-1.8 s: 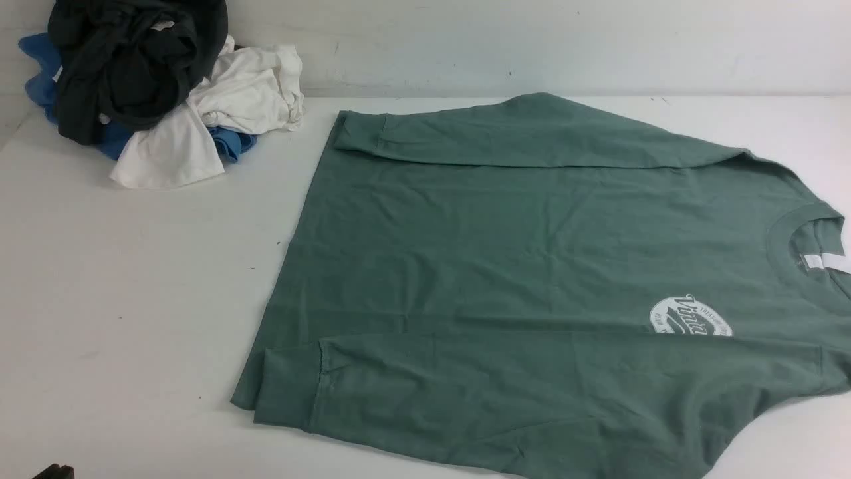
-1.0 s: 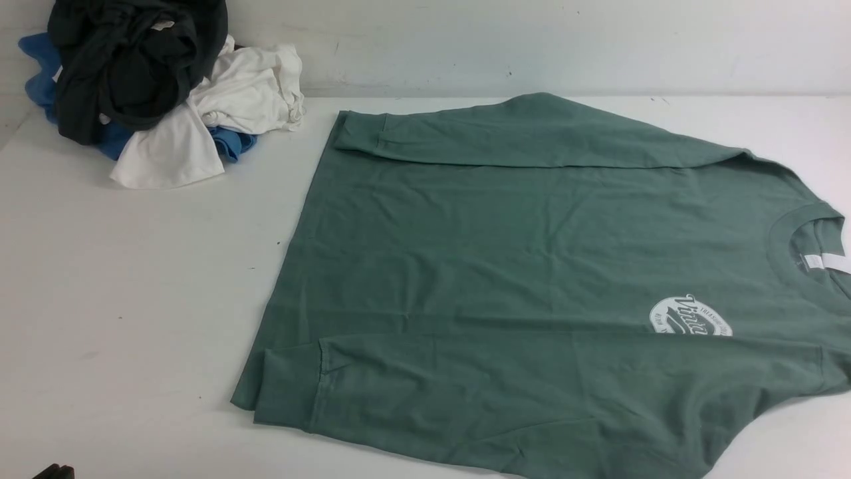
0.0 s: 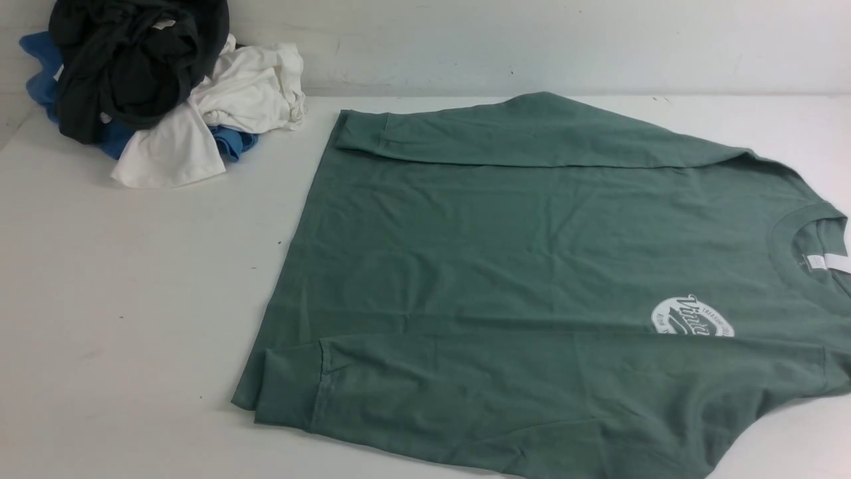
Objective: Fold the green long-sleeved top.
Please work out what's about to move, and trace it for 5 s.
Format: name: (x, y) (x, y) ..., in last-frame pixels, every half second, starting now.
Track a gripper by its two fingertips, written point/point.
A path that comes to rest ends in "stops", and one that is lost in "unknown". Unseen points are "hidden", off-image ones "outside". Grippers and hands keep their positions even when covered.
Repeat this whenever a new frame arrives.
robot's left gripper: outside outside (240, 318)/(240, 318) (292, 391)/(292, 391) (291, 374)/(295, 377) (258, 389)/(291, 405) (276, 378)/(277, 379) (308, 141)/(310, 142) (313, 186)/(340, 195) (315, 161)/(350, 165) (336, 172)/(362, 175)
robot's right gripper: outside outside (765, 361)/(766, 361) (641, 430)/(641, 429) (669, 392)/(670, 391) (632, 360)/(632, 360) (631, 363)/(631, 363) (639, 363)/(639, 363) (639, 362)/(639, 362) (604, 320)/(604, 320) (602, 382)/(602, 382)

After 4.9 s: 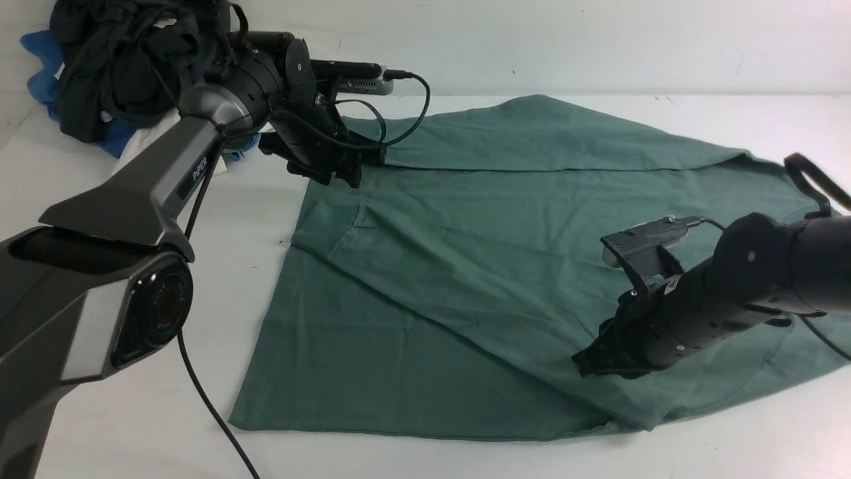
green long-sleeved top: (540, 275) (540, 281) (540, 286) (540, 291) (539, 294) (538, 297) (537, 299) (537, 299) (537, 299) (528, 301) (482, 308)
robot's left gripper: (336, 178)/(361, 180) (340, 146)/(376, 150) (358, 155)/(359, 155) (350, 126)/(350, 126) (361, 134)/(361, 134) (363, 167)/(363, 167) (325, 246)/(332, 252) (306, 202)/(338, 221) (253, 421)/(264, 463) (270, 411)/(271, 415) (152, 365)/(153, 366)
robot's right gripper: (598, 369)/(599, 369) (622, 370)/(623, 369) (625, 357)/(626, 356) (628, 357)/(628, 357) (642, 328)/(643, 328) (684, 284)/(684, 284) (687, 281)/(688, 281) (704, 305)/(704, 305) (699, 319)/(699, 319) (690, 320)/(690, 320) (731, 430)/(743, 406)

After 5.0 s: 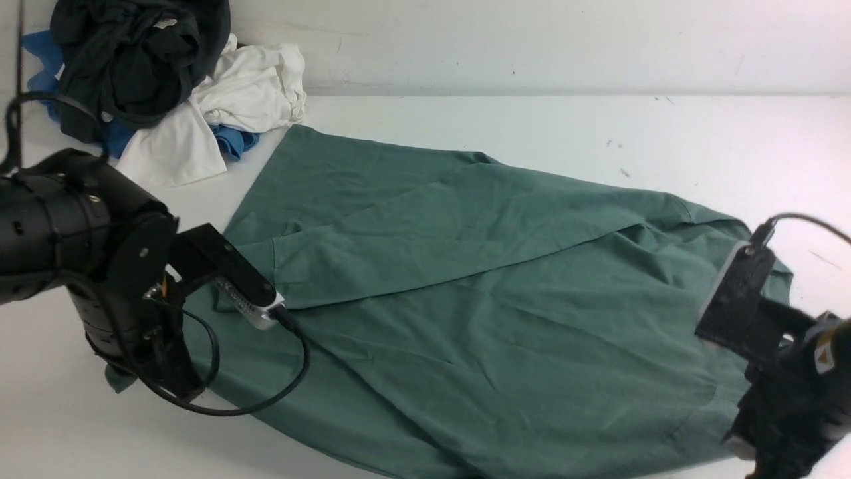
green long-sleeved top: (479, 309) (483, 287) (493, 264) (514, 254) (516, 255) (517, 255) (518, 254) (519, 252) stops
robot's left gripper: (149, 365)/(150, 365) (148, 372)/(149, 373) (197, 184)/(198, 184) (278, 183)/(287, 185) (278, 136)/(309, 140) (384, 208)/(384, 208) (344, 161)/(344, 161) (360, 214)/(360, 214) (324, 209)/(324, 209) (290, 221)/(290, 221) (283, 205)/(283, 205)
robot's right gripper: (734, 440)/(748, 410) (723, 441)/(728, 423) (811, 246)/(812, 245) (712, 223)/(722, 218) (699, 149)/(719, 146) (610, 262)/(611, 262) (630, 255)/(630, 255) (477, 208)/(477, 208) (550, 139)/(550, 139) (667, 213)/(667, 213) (576, 201)/(577, 201)

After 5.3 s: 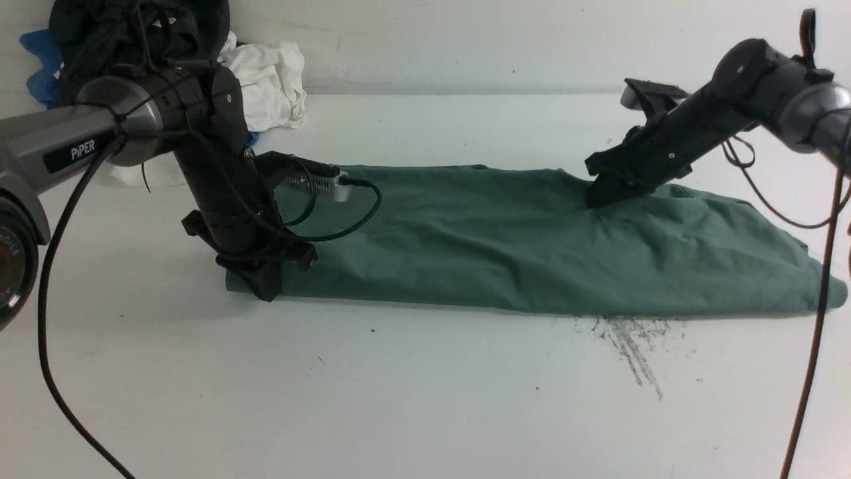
green long-sleeved top: (521, 242) (521, 242) (519, 243) (519, 243) (519, 243) (519, 243) (519, 243) (515, 248) (511, 253) (501, 255) (486, 255)
robot's left gripper: (272, 295)/(272, 295) (323, 237)/(323, 237) (314, 259)/(314, 259) (237, 118)/(237, 118) (68, 225)/(69, 225) (73, 380)/(73, 380) (87, 359)/(88, 360) (100, 368)/(100, 368) (109, 364)/(109, 364) (111, 366)/(111, 366) (118, 380)/(118, 380)
robot's right gripper: (587, 199)/(588, 199) (659, 132)/(660, 132) (792, 166)/(811, 167) (762, 277)/(818, 289) (776, 279)/(801, 285) (799, 264)/outside (776, 282)/(797, 290) outside (510, 148)/(513, 147) (375, 258)/(378, 257) (340, 204)/(373, 199)

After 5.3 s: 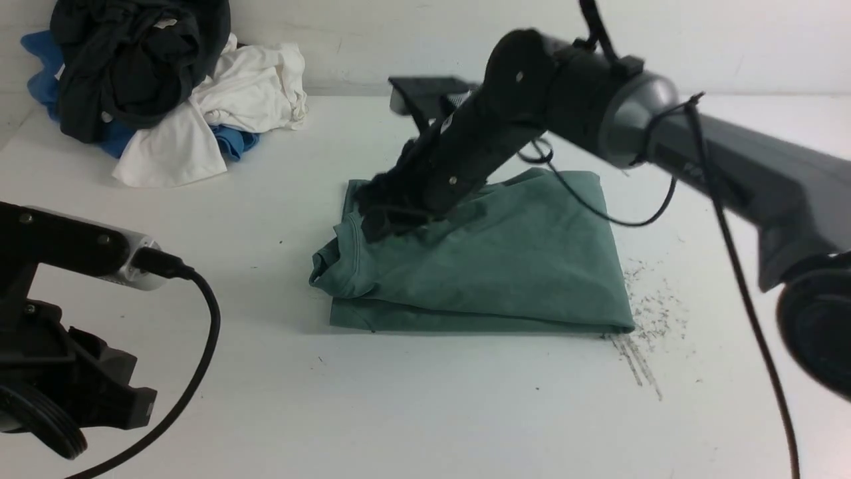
robot's left gripper: (124, 370)/(124, 370) (98, 353)/(98, 353) outside outside outside outside outside outside outside outside outside
robot's right gripper: (363, 233)/(386, 228) (342, 204)/(343, 204) (450, 229)/(450, 229) (448, 186)/(448, 186) outside (759, 252)/(759, 252) (744, 325)/(744, 325) (814, 427)/(814, 427) outside outside outside

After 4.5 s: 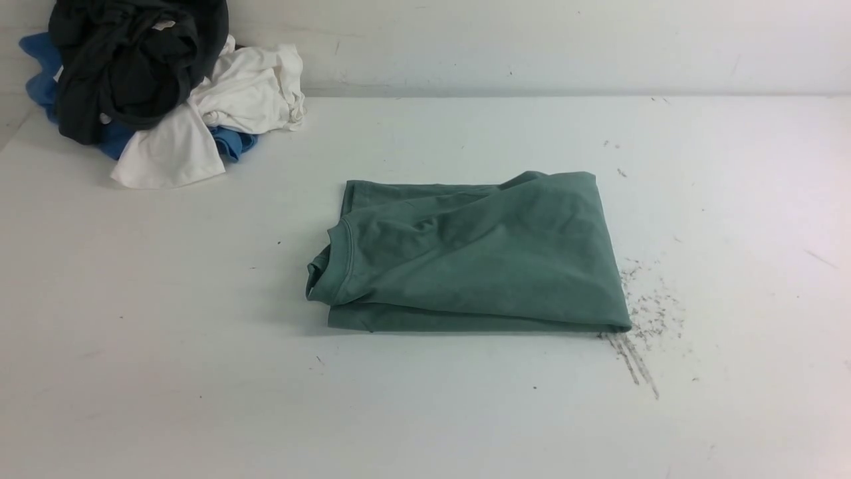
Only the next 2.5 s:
robot's left gripper: outside outside (25, 440)/(25, 440) outside stops

